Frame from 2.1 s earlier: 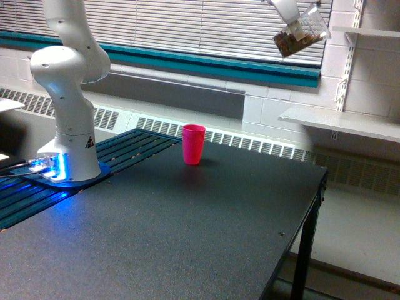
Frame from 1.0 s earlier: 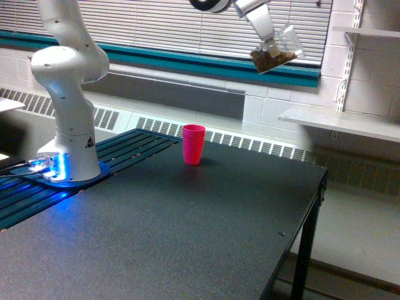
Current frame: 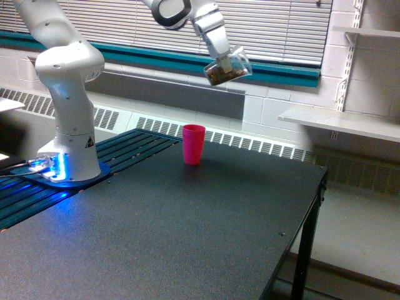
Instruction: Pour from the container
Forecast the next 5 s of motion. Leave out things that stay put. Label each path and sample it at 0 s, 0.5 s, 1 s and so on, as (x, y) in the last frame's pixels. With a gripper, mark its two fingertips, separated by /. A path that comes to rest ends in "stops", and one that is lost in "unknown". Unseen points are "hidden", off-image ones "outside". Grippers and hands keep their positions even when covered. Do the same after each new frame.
clear plastic cup: (228, 67) (216, 69) (204, 71) (194, 74) (195, 78) (196, 78) (198, 79) (197, 82) (196, 84) (195, 85) (194, 87)
brown pellets: (222, 76) (210, 77) (198, 79) (189, 81) (190, 84) (191, 85) (193, 86) (194, 90) (194, 91) stops
gripper: (228, 74)/(227, 74) (210, 75)/(210, 75) (197, 76)/(197, 76) (194, 79)/(194, 78) (195, 83)/(195, 83) (195, 83)/(195, 83) (196, 85)/(197, 84) (196, 87)/(197, 87) (194, 88)/(196, 87) (193, 89)/(194, 89) (191, 91)/(192, 91)

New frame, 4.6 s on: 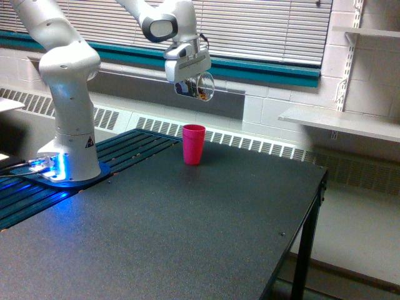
clear plastic cup: (195, 86) (194, 87) (192, 88) (191, 89) (190, 90) (189, 91) (187, 92) (185, 95) (184, 96) stops
brown pellets: (194, 92) (194, 94) (194, 95) (194, 96) (193, 98) (191, 100) (190, 102) (187, 104) (185, 107) (185, 109) (184, 111)
gripper: (192, 90)/(194, 89) (190, 91)/(192, 90) (190, 91)/(191, 90) (187, 92)/(189, 92) (186, 94)/(187, 94) (184, 95)/(186, 94) (183, 95)/(185, 94) (182, 97)/(183, 96) (180, 99)/(182, 99) stops

